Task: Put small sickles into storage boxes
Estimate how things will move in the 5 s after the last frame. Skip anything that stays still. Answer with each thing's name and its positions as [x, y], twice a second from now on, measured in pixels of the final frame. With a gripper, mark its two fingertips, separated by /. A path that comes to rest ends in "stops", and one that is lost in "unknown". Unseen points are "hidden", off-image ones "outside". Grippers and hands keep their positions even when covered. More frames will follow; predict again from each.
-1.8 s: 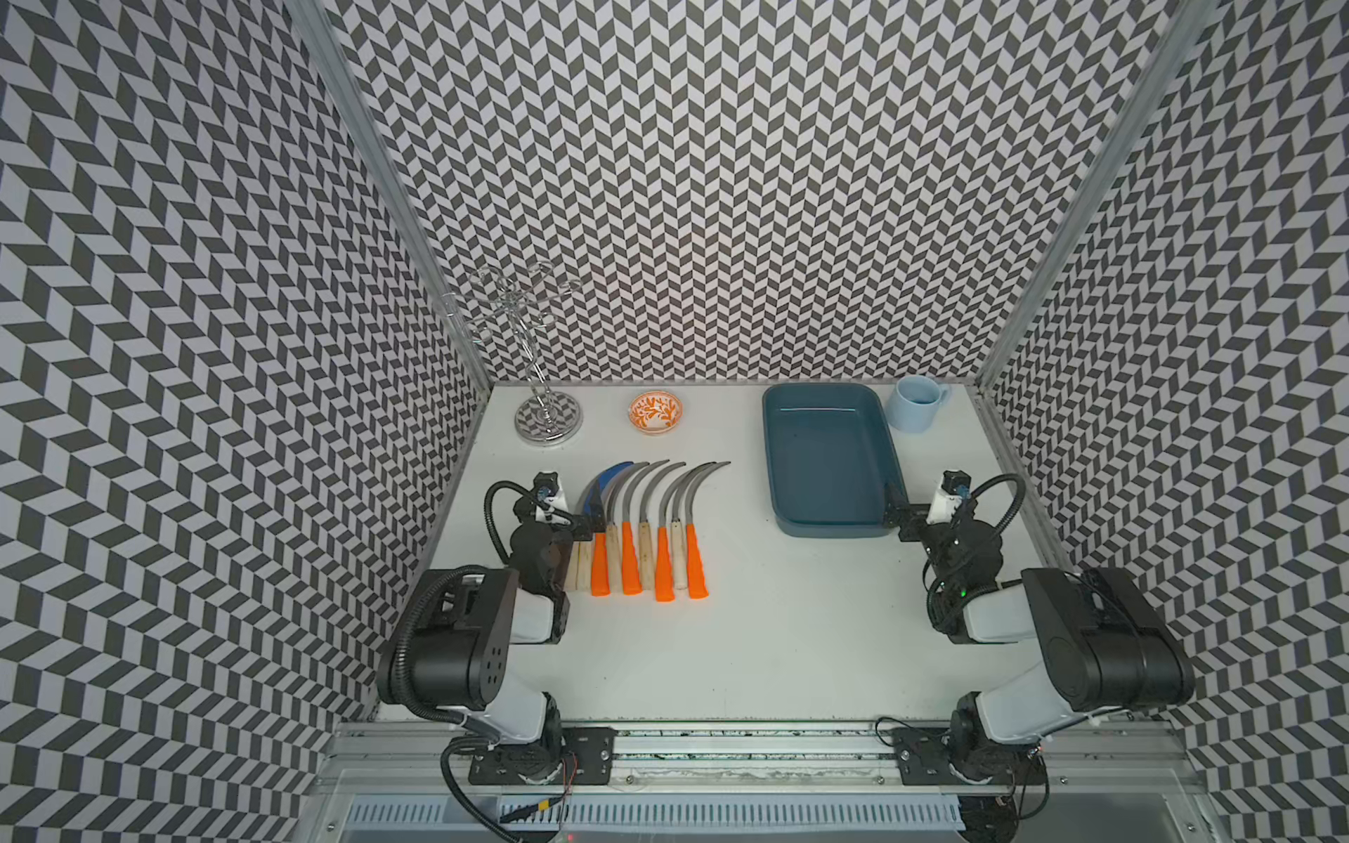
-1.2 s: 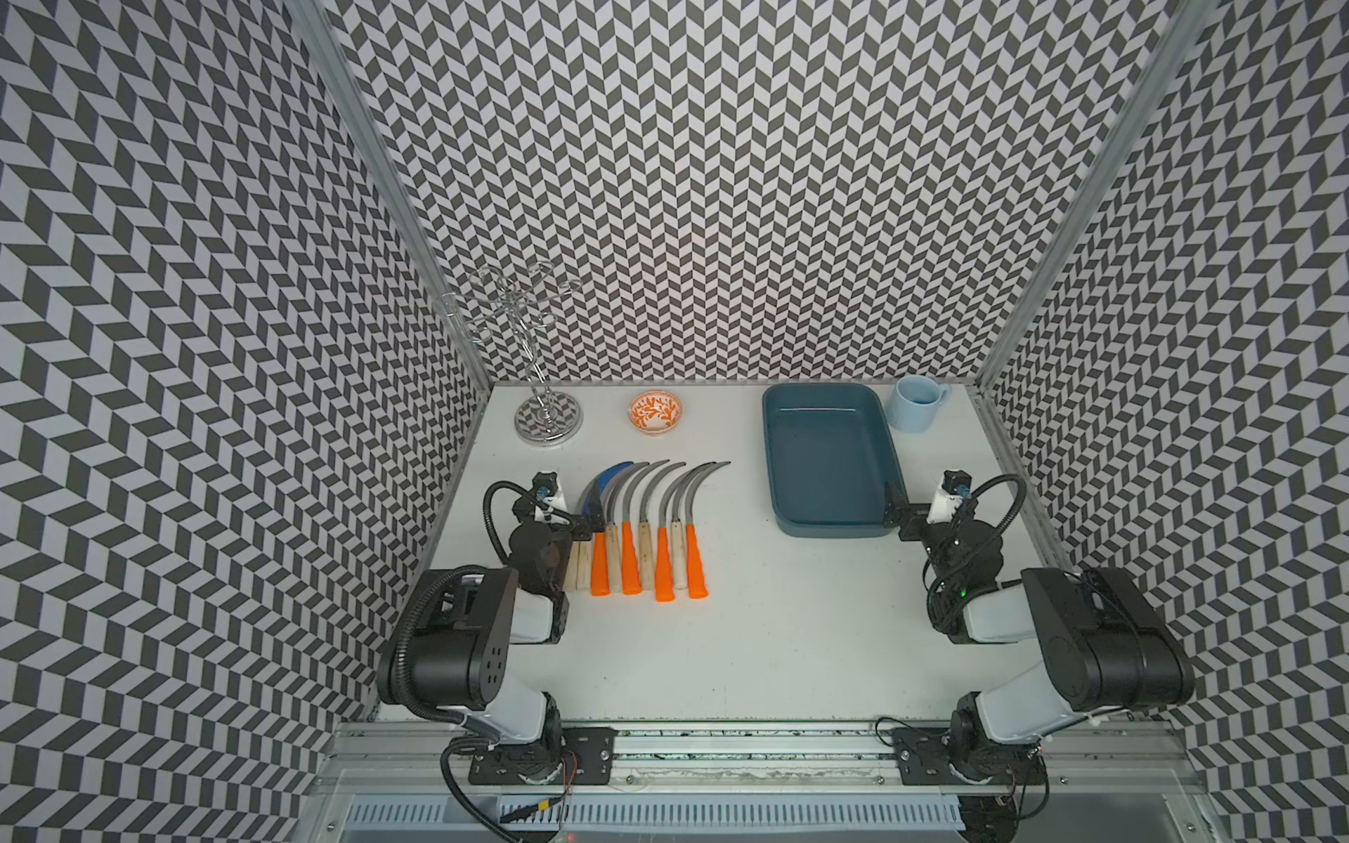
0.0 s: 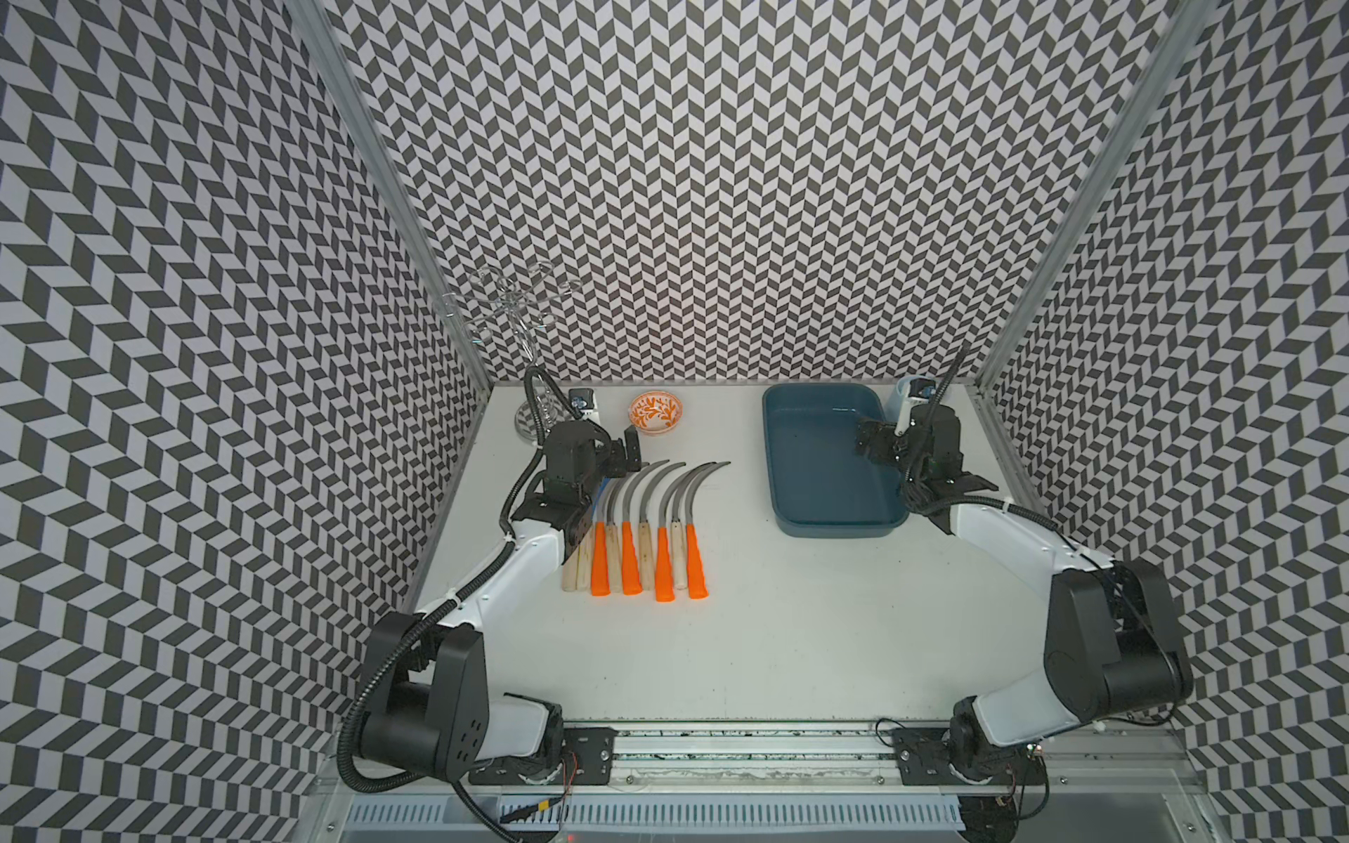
wooden-handled sickle: [618, 523] [618, 523] [618, 523] [618, 523] [618, 523] [618, 523] [618, 520] [624, 500] [646, 467] [692, 439] [743, 420]
left gripper: [634, 430]/[639, 466] [621, 498]/[643, 503] [607, 544]/[637, 536] [601, 558]/[632, 549] [601, 557]/[630, 551] [605, 555]/[625, 552] [609, 552]/[622, 550] [615, 533]/[628, 531] [636, 504]/[649, 502] [682, 476]/[694, 475] [732, 457]/[745, 457]
right gripper: [860, 428]/[858, 449] [777, 478]/[783, 505] [740, 516]/[750, 548] [739, 534]/[750, 566] [739, 539]/[750, 570] [738, 540]/[750, 571] [736, 533]/[749, 566] [737, 520]/[750, 553] [749, 504]/[761, 535] [775, 490]/[785, 518] [807, 478]/[813, 506]

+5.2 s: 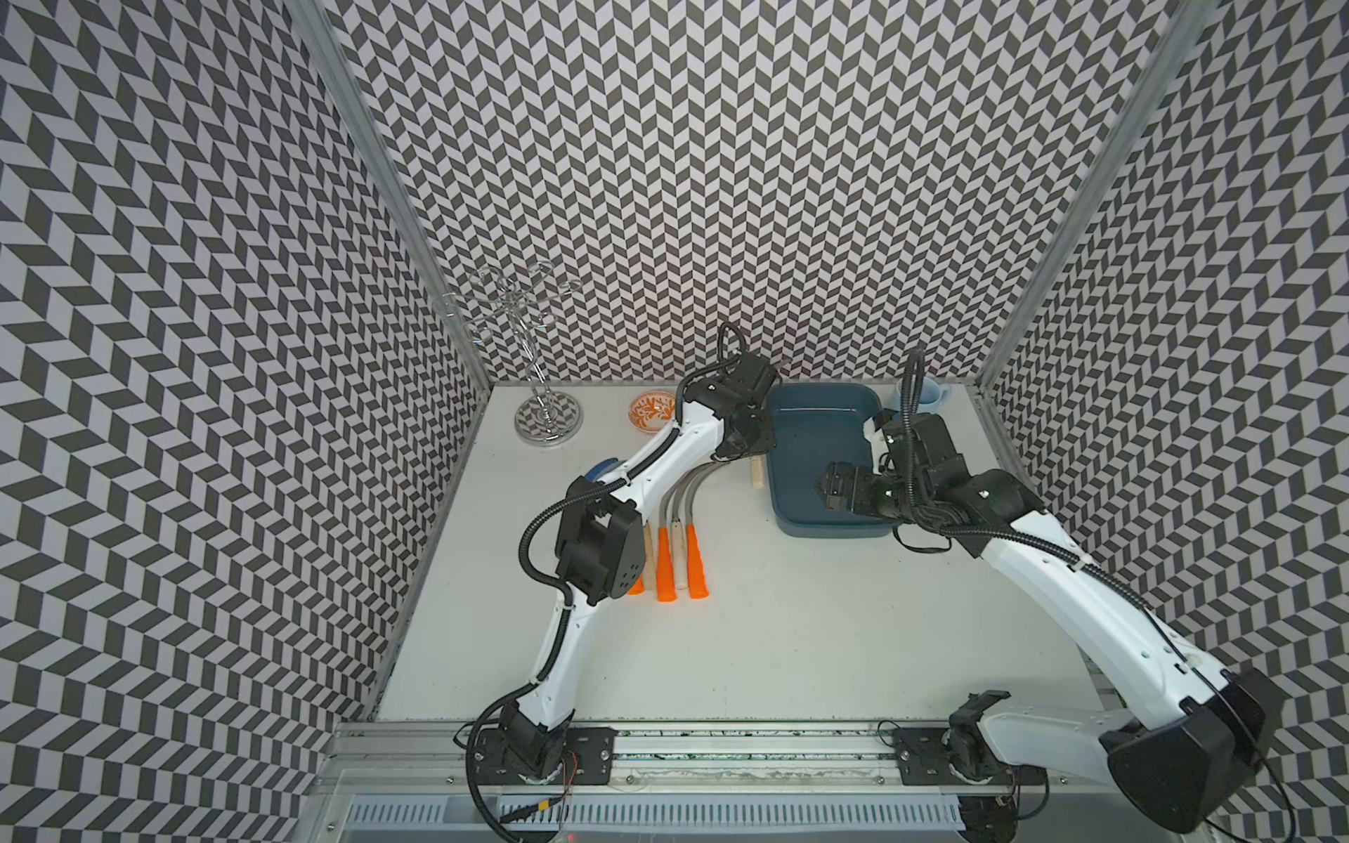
wooden-handled sickle: [761, 417] [778, 429] [794, 440] [801, 451] [801, 462] stops
left gripper: [750, 453]/[763, 453] [768, 462]/[781, 461] [786, 471]/[798, 469] [791, 467]/[809, 463] [788, 454]/[816, 449] [766, 457]/[800, 451] [718, 488]/[751, 481] [683, 531]/[715, 525] [665, 557]/[692, 551] stops
right gripper: [822, 474]/[824, 504] [830, 480]/[831, 509] [838, 486]/[838, 514] [839, 490]/[840, 517] [836, 490]/[839, 518] [828, 494]/[834, 521] [806, 507]/[817, 532] [765, 539]/[784, 564] [757, 547]/[776, 572] stops

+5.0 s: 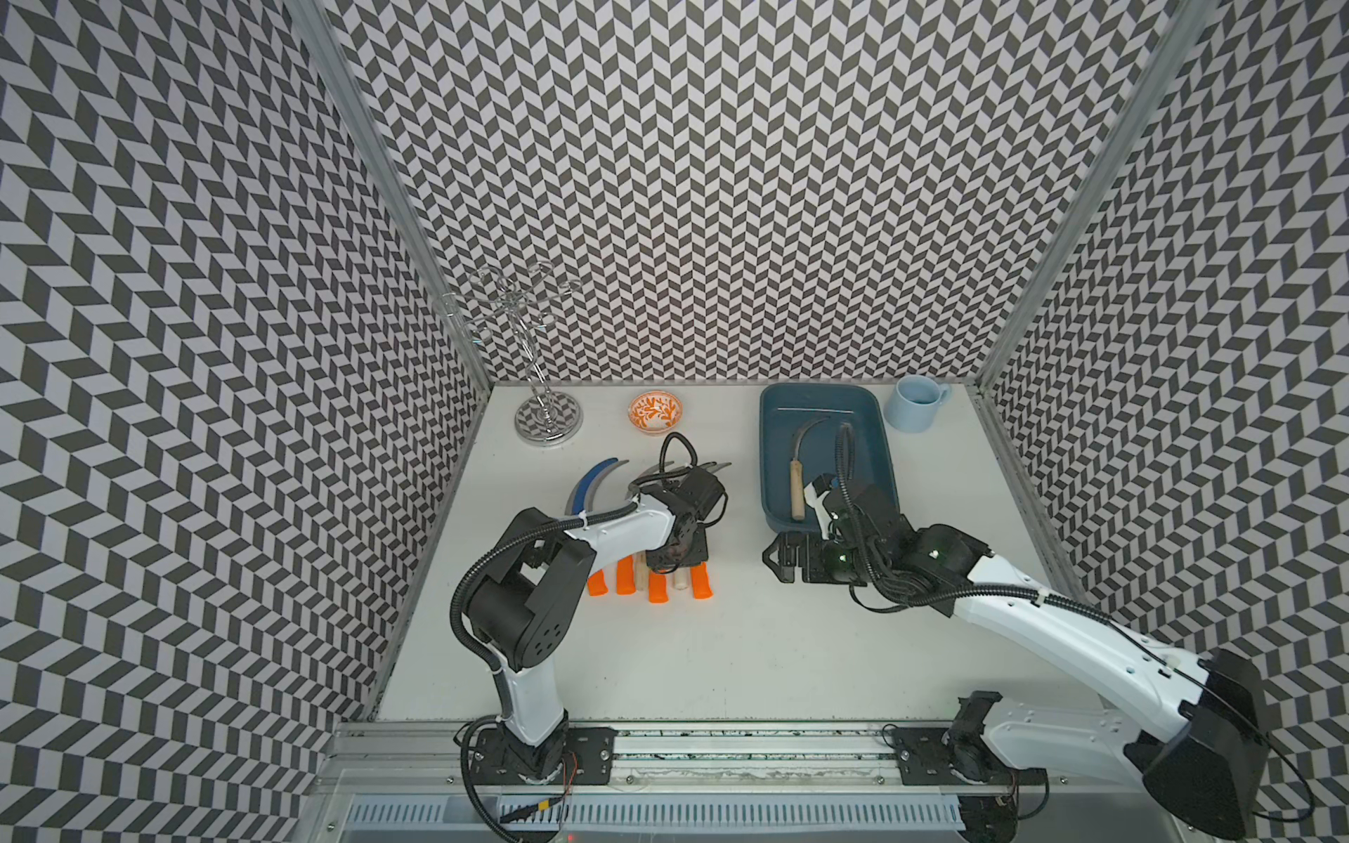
pale wooden-handled sickle: [683, 521] [683, 521] [684, 513] [691, 493] [717, 453] [755, 430] [775, 435] [788, 447] [788, 454] [788, 464] [788, 468]
left gripper: [670, 563]/[696, 558] [674, 561]/[687, 558] [676, 553]/[689, 551] [683, 535]/[696, 533] [706, 497]/[719, 495] [744, 472]/[757, 470] [764, 475]/[777, 473] [780, 485]/[793, 485] [778, 489]/[791, 489] [773, 492]/[800, 490] [773, 485]/[806, 483]
right gripper: [763, 554]/[780, 580] [765, 554]/[782, 580] [767, 548]/[782, 574] [774, 531]/[786, 558] [809, 510]/[816, 537] [826, 499]/[828, 529] [830, 501]/[832, 530] [835, 508]/[835, 537] stops

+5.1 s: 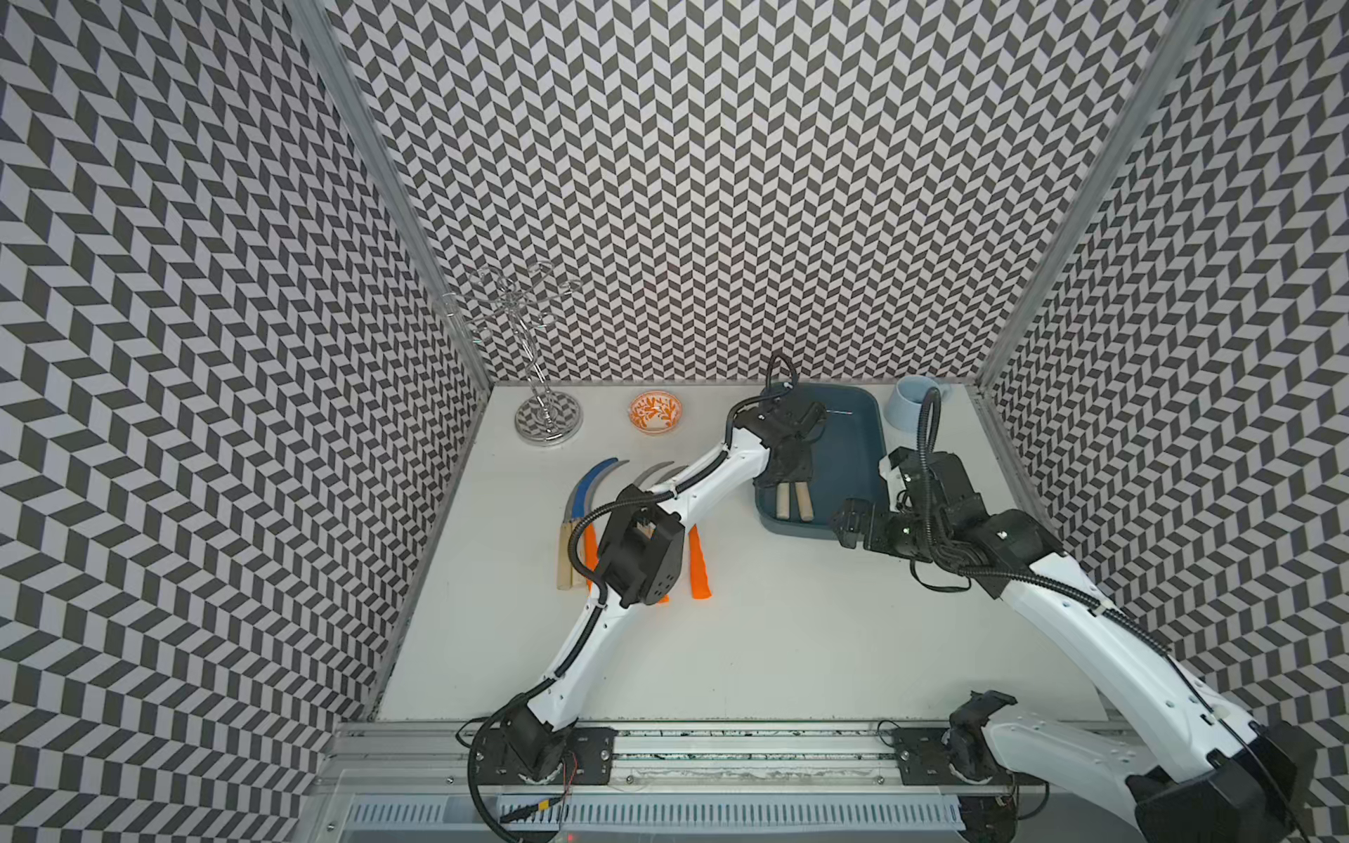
orange-handled sickle: [700, 531] [700, 531] [700, 531] [700, 531] [700, 531] [700, 531] [700, 531] [700, 531] [706, 516] [717, 492] [743, 451]
left gripper: [774, 483]/[807, 481] [769, 472]/[805, 469] [742, 497]/[777, 492] [710, 536]/[743, 531] [691, 573]/[724, 567] [691, 577]/[723, 573] [689, 580]/[719, 575] [691, 577]/[708, 577] [697, 565]/[714, 565] [706, 544]/[723, 544] [732, 503]/[749, 503]
right gripper: [833, 516]/[839, 546] [825, 516]/[835, 545] [806, 525]/[822, 552] [773, 564]/[793, 591] [763, 584]/[784, 611] [763, 584]/[784, 612] [763, 584]/[784, 613] [763, 584]/[784, 613] [767, 576]/[787, 606] [774, 563]/[792, 595] [790, 544]/[805, 577]

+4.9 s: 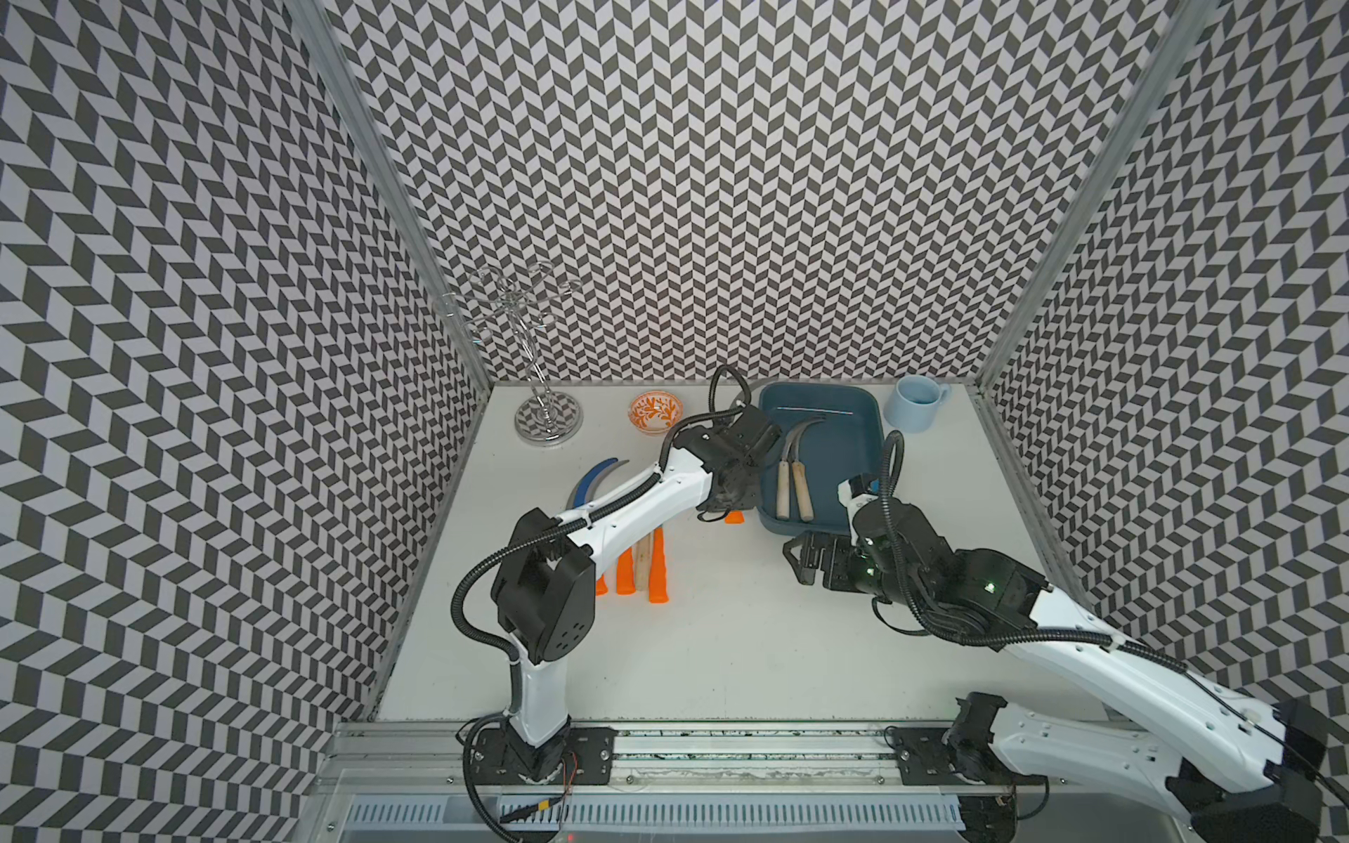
orange-handled sickle: [738, 455] [763, 432] [795, 436] [812, 445] [821, 452] [830, 464] [837, 471] stops
left gripper: [727, 508]/[744, 508] [750, 485]/[767, 485] [784, 487]/[801, 487] [802, 494]/[819, 494] [810, 499]/[829, 497] [805, 499]/[841, 493] [814, 484]/[850, 477] [794, 476]/[830, 470] [739, 498]/[775, 492] [684, 544]/[717, 537] [649, 575]/[681, 569]
right gripper: [784, 548]/[801, 582] [812, 527]/[822, 558] [833, 518]/[841, 550] [841, 517]/[848, 548] [843, 520]/[851, 551] [843, 521]/[851, 552] [843, 521]/[851, 552] [827, 525]/[842, 557] [791, 542]/[814, 574] [750, 576]/[774, 608] [721, 601]/[745, 632]

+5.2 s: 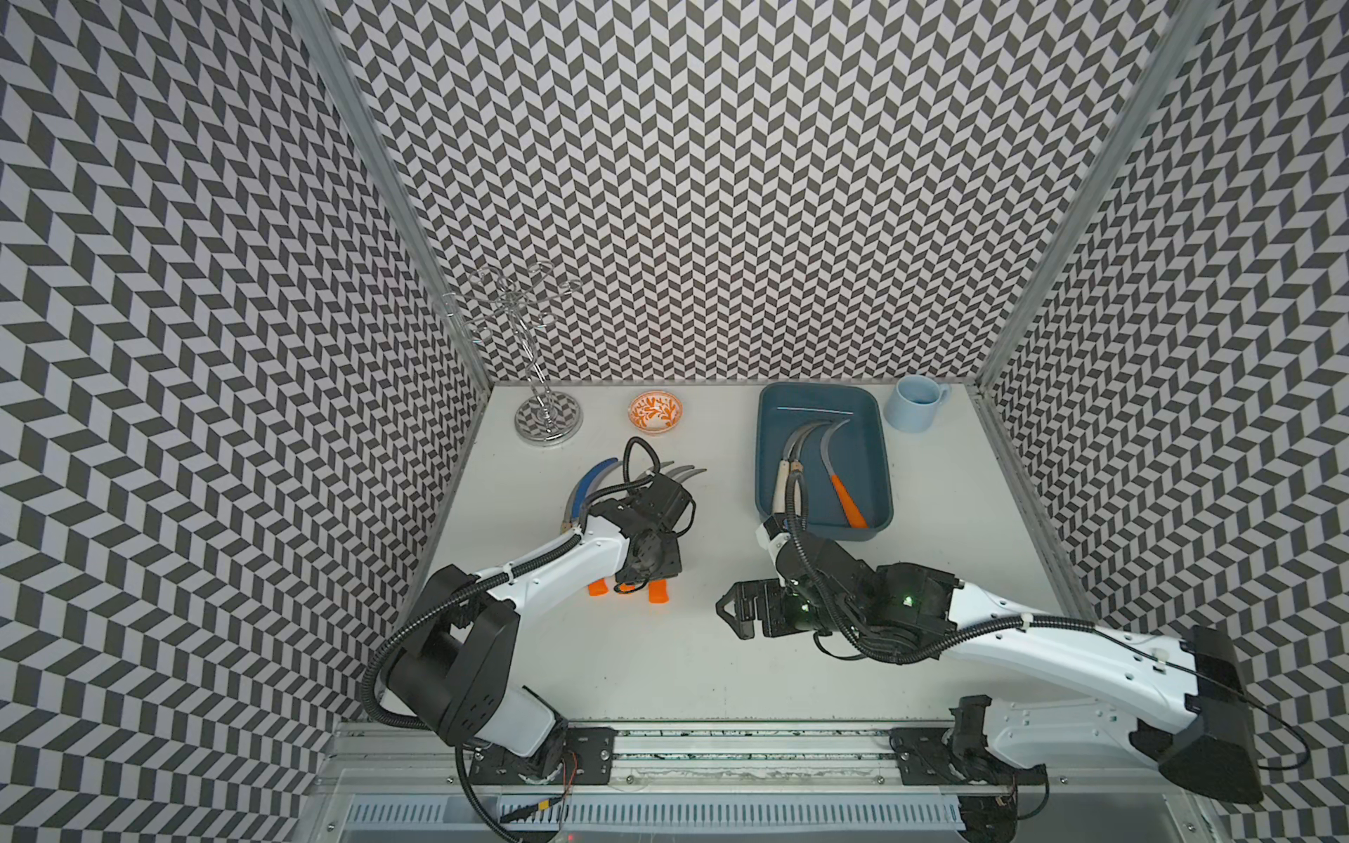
orange-handled sickle: [664, 535] [664, 535] [665, 536] [667, 537] [673, 531] [685, 512] [695, 495] [697, 493] [694, 497] [689, 502] [684, 507]
left gripper: [647, 580]/[679, 573] [647, 583]/[680, 577] [650, 585]/[677, 582] [654, 588]/[673, 586] [661, 582]/[677, 580] [672, 562]/[689, 560] [683, 543]/[700, 541] [686, 542]/[705, 540] [683, 547]/[704, 545] [677, 552]/[700, 549] [671, 556]/[696, 553]
right gripper: [717, 605]/[740, 636] [717, 601]/[740, 633] [719, 599]/[740, 630] [721, 599]/[741, 630] [728, 592]/[747, 625] [742, 576]/[760, 610] [757, 561]/[773, 594] [763, 555]/[778, 588] stops

